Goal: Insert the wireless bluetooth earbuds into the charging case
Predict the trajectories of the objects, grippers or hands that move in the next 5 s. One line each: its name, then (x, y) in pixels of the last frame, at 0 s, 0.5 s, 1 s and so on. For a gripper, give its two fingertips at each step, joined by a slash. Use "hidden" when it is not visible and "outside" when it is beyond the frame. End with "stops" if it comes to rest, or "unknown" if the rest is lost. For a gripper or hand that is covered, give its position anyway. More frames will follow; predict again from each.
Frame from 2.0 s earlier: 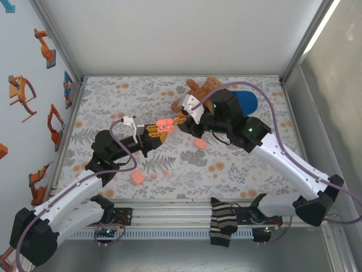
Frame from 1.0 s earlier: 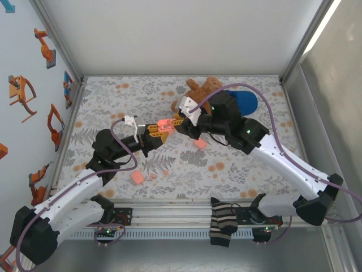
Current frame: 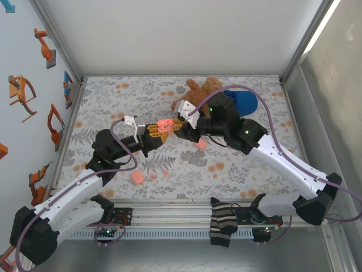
pink charging case: (166, 125) (166, 124) (168, 121) (174, 116) (176, 113) (177, 114) (177, 117) (176, 120) (175, 124) stops
pink earbud: (170, 128) (170, 126) (173, 123) (177, 120) hidden hidden hidden hidden hidden hidden hidden
robot's left gripper: (166, 130)/(167, 134) (165, 129)/(167, 133) (168, 128)/(169, 132) (174, 121)/(175, 126) (176, 119)/(177, 124) (176, 119)/(177, 124) (177, 120)/(178, 125) (175, 122)/(176, 127) (174, 126)/(174, 131) (174, 128)/(174, 133) (169, 126)/(170, 139)
robot's right gripper: (172, 128)/(174, 123) (174, 124)/(183, 110) (186, 107)/(198, 97) (178, 113)/(185, 106) (175, 119)/(179, 112) (176, 119)/(179, 111) (179, 119)/(182, 109) (183, 128)/(188, 113) (178, 135)/(180, 122) (178, 131)/(178, 126) (178, 129)/(179, 124)

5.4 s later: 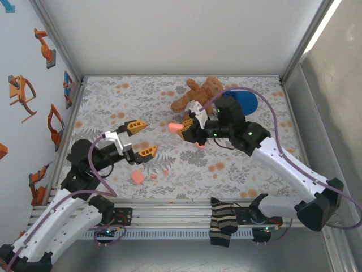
pink charging case: (176, 128) (177, 139) (177, 148) (177, 152) stops
robot's left gripper: (148, 125)/(157, 145) (131, 124)/(147, 143) (118, 125)/(139, 143) (117, 126)/(137, 143) (117, 126)/(137, 143) (117, 126)/(138, 143) (117, 126)/(138, 143) (116, 125)/(137, 142) (101, 121)/(125, 132) (81, 125)/(106, 125) (68, 129)/(89, 122)
robot's right gripper: (179, 132)/(180, 129) (178, 142)/(180, 140) (177, 150)/(180, 149) (178, 154)/(180, 153) (177, 155)/(180, 154) (176, 155)/(180, 153) (178, 152)/(184, 150) (179, 144)/(186, 140) (162, 156)/(178, 144) (139, 178)/(155, 162) (132, 183)/(145, 170)

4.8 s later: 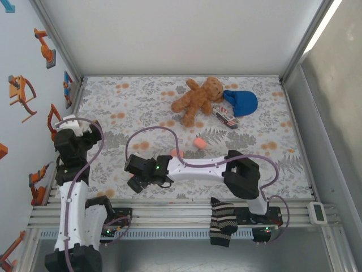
pink charging case: (137, 177) hidden hidden hidden hidden hidden (174, 146) hidden (179, 132) stops
robot's left gripper: (70, 128)/(93, 123) (67, 129)/(88, 121) (67, 130)/(88, 121) (66, 130)/(87, 121) (67, 129)/(88, 121) (81, 125)/(99, 118) (104, 118)/(117, 116) (141, 128)/(148, 134) (164, 131)/(168, 140) (175, 131)/(179, 139) (178, 134)/(181, 139)
robot's right gripper: (135, 183)/(149, 168) (130, 184)/(142, 171) (132, 185)/(142, 175) (134, 182)/(141, 175) (137, 182)/(143, 175) (143, 158)/(149, 150) (170, 142)/(174, 133) (175, 134)/(179, 124) (179, 136)/(182, 126) stops

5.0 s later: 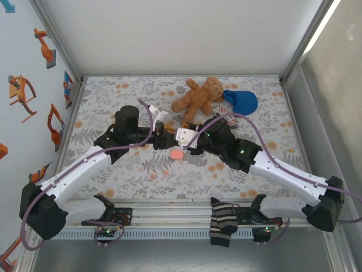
pink charging case: (179, 133) (179, 133) (177, 132) (174, 130) (173, 129) stops
robot's left gripper: (178, 134)/(181, 139) (180, 135)/(182, 139) (181, 136)/(182, 138) (174, 131)/(176, 134) (169, 130)/(170, 135) (170, 130)/(171, 135) (170, 131)/(171, 137) stops
robot's right gripper: (180, 139)/(183, 129) (181, 139)/(184, 129) (182, 139)/(184, 129) (182, 141)/(193, 115) (193, 127)/(206, 105) (183, 134)/(190, 114) (178, 133)/(184, 112) (178, 127)/(185, 106) (178, 126)/(186, 105) (175, 133)/(182, 111) (174, 132)/(181, 110)

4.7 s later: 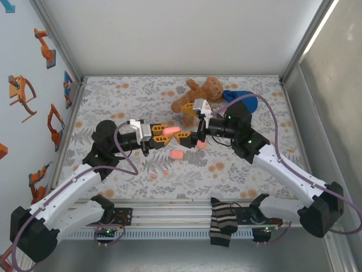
pink charging case: (171, 131) (171, 131) (171, 130) (155, 119) (138, 109) (127, 103) (123, 101) stops
robot's left gripper: (170, 133)/(171, 138) (170, 133)/(170, 139) (170, 134)/(170, 139) (160, 127)/(162, 132) (137, 112)/(140, 116) (127, 108)/(130, 112) (124, 107)/(127, 110) stops
robot's right gripper: (174, 133)/(181, 111) (174, 131)/(182, 108) (174, 129)/(182, 106) (183, 129)/(193, 107) (173, 146)/(183, 129) (161, 161)/(168, 151) (151, 171)/(158, 164) (149, 180)/(155, 173) (149, 179)/(154, 173) stops

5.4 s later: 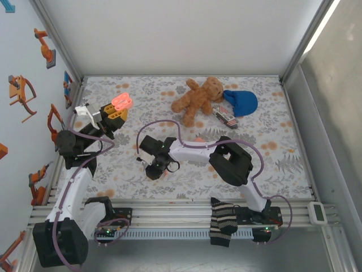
pink charging case: (122, 101) (122, 101) (126, 105) (145, 119) (158, 125) (160, 125) (160, 125) (160, 126) (159, 126) (155, 127) (150, 128)
robot's left gripper: (124, 107)/(126, 111) (124, 107)/(126, 111) (127, 109)/(129, 113) (144, 124)/(146, 128) (159, 130)/(160, 134) (160, 130)/(161, 134) (160, 131)/(162, 135) (160, 131)/(161, 135) (159, 130)/(161, 134) (158, 129)/(159, 133) (152, 129)/(154, 133)
robot's right gripper: (151, 177)/(153, 174) (152, 175)/(154, 172) (156, 158)/(158, 155) (165, 131)/(167, 128) (165, 121)/(167, 117) (159, 123)/(161, 119) (156, 126)/(158, 122) (156, 128)/(158, 124) (154, 132)/(159, 122) (163, 126)/(177, 106) (171, 125)/(190, 105)

